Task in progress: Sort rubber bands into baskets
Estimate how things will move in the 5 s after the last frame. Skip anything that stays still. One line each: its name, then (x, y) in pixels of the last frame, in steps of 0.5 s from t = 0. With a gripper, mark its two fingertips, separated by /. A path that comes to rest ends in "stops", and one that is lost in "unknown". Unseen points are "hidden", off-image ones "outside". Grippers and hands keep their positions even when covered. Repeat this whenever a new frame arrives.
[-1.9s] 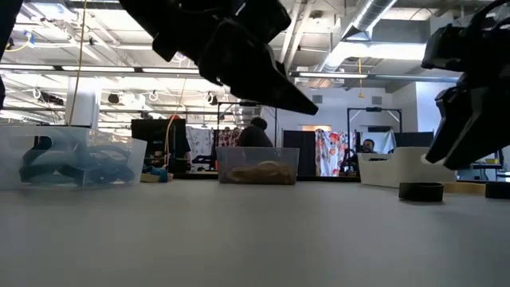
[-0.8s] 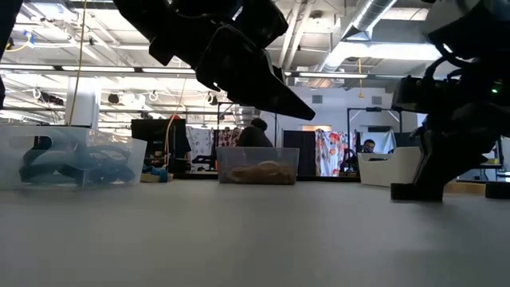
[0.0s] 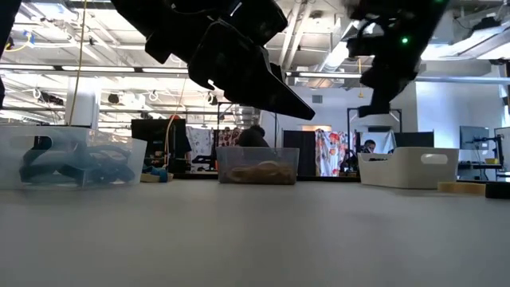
small black rubber band: (373, 110) (405, 124) (406, 140) hidden hidden hidden hidden hidden hidden hidden hidden
tan rubber band: (467, 188) (467, 188) (467, 188) (467, 188) (467, 188) (467, 188) (467, 188) (466, 188) (463, 185) (439, 171) (365, 143)
robot's left gripper: (309, 116)/(304, 114) (308, 118)/(303, 116) (307, 119)/(302, 117) (304, 123)/(298, 122) (304, 123)/(299, 121) (305, 121)/(299, 120) (305, 121)/(300, 120) (308, 119)/(302, 117) (308, 118)/(302, 117) (312, 113)/(308, 112) (325, 89)/(326, 89)
robot's right gripper: (372, 112)/(372, 111) (407, 127)/(408, 126) (405, 137)/(408, 135) (402, 138)/(409, 133) (415, 112)/(422, 110) (480, 153)/(488, 147) (479, 177)/(490, 172) (489, 198)/(500, 189) (486, 199)/(486, 199) (413, 150)/(413, 150) (351, 94)/(351, 94)

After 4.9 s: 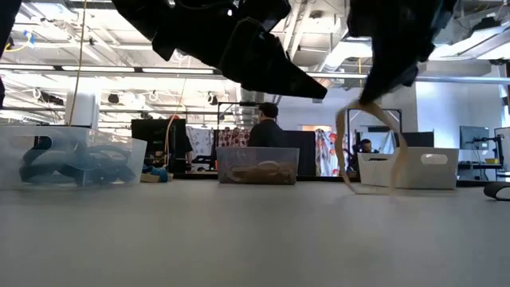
tan rubber band: (371, 147) (339, 125) (322, 130) (304, 134) (292, 141) (279, 149) (266, 156) (263, 164) (261, 169) stops
robot's left gripper: (323, 95)/(323, 94) (320, 92)/(325, 92) (328, 81)/(328, 81) (312, 99)/(312, 99) (280, 88)/(280, 88) (251, 110)/(251, 110) (254, 148)/(254, 148) (257, 150)/(259, 154) (261, 124)/(265, 128) (290, 113)/(291, 115) (306, 103)/(306, 104)
robot's right gripper: (362, 104)/(362, 104) (338, 70)/(338, 70) (340, 65)/(340, 66) (362, 101)/(364, 106) (388, 155)/(392, 154) (395, 161)/(396, 161) (397, 158)/(397, 157) (397, 159)/(397, 157) (424, 178)/(426, 173) (476, 193)/(476, 183) outside

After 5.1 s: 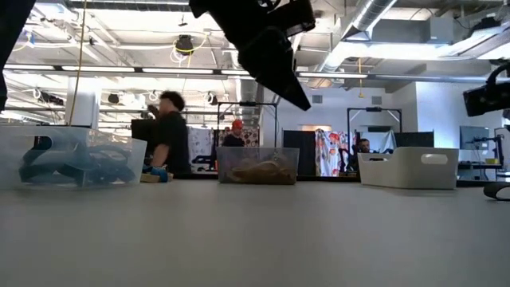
small black rubber band: (501, 191) (488, 193) (423, 143) (390, 129) (405, 139) hidden hidden hidden hidden hidden hidden
robot's left gripper: (306, 105)/(306, 106) (320, 143)/(319, 146) (335, 169)/(333, 175) (343, 165)/(341, 171) (343, 166)/(340, 174) (340, 169)/(337, 175) (343, 166)/(341, 173) (349, 162)/(348, 168) (362, 150)/(365, 154) (361, 151)/(366, 153) (362, 150)/(369, 151)
robot's right gripper: outside (508, 193)/(508, 193) (425, 135)/(425, 135) (396, 123)/(396, 123) (410, 135)/(411, 134) (411, 135)/(416, 130) (399, 112)/(403, 109) (419, 92)/(416, 94) (502, 78)/(473, 87) outside outside

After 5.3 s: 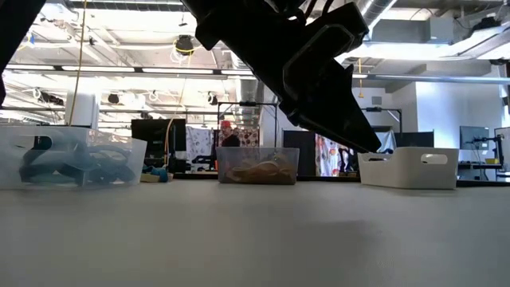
small black rubber band: hidden hidden hidden (442, 81) (415, 78) (393, 83) (399, 106) (406, 136) (415, 152) (425, 160) (432, 165)
robot's left gripper: (364, 147)/(373, 147) (364, 147)/(373, 147) (365, 147)/(373, 148) (370, 145)/(376, 146) (366, 148)/(367, 154) (348, 172)/(346, 182) (330, 196)/(328, 206) (329, 196)/(327, 207) stops
robot's right gripper: outside outside outside (471, 95)/(470, 95) (400, 87)/(400, 87) (383, 88)/(383, 88) (397, 112)/(397, 112) (403, 139)/(403, 139) (403, 150)/(410, 147) (373, 133)/(385, 134) (343, 100)/(350, 104)

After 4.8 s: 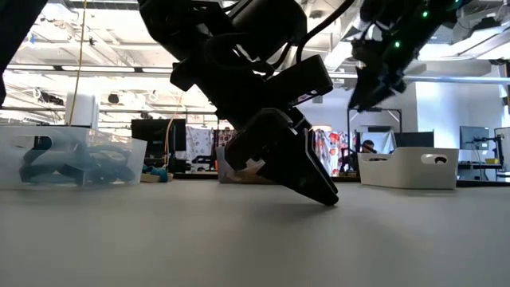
robot's left gripper: (328, 199)/(326, 208) (324, 199)/(322, 209) (295, 182)/(291, 193) (282, 166)/(277, 175) (260, 96)/(259, 98) (243, 80)/(243, 77) (234, 64)/(229, 56) (214, 50)/(205, 34) (159, 30)/(133, 0) (24, 7)/outside outside
robot's right gripper: (349, 109)/(358, 113) (340, 87)/(346, 93) (341, 87)/(345, 91) (351, 96)/(353, 98) (369, 72)/(366, 76) (363, 63)/(362, 69) (377, 50)/(374, 63) (400, 53)/(389, 69) (386, 69)/(377, 81) (387, 62)/(377, 76) (387, 62)/(378, 76)

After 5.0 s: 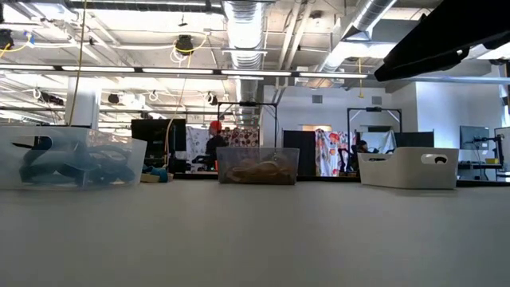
large black rubber band: hidden hidden hidden hidden hidden hidden (68, 137) (70, 128) (116, 217) stops
black rubber band: hidden hidden hidden hidden hidden hidden (57, 45) (75, 45) (120, 32) (156, 37) (118, 33)
robot's right gripper: (387, 62)/(378, 76) (387, 61)/(377, 76) (387, 60)/(377, 76) (387, 61)/(377, 76) (387, 61)/(377, 76) (387, 61)/(377, 76) (386, 57)/(376, 74) (361, 9)/(345, 42) (212, 35)/(219, 64) outside/(191, 3) outside/(197, 11)

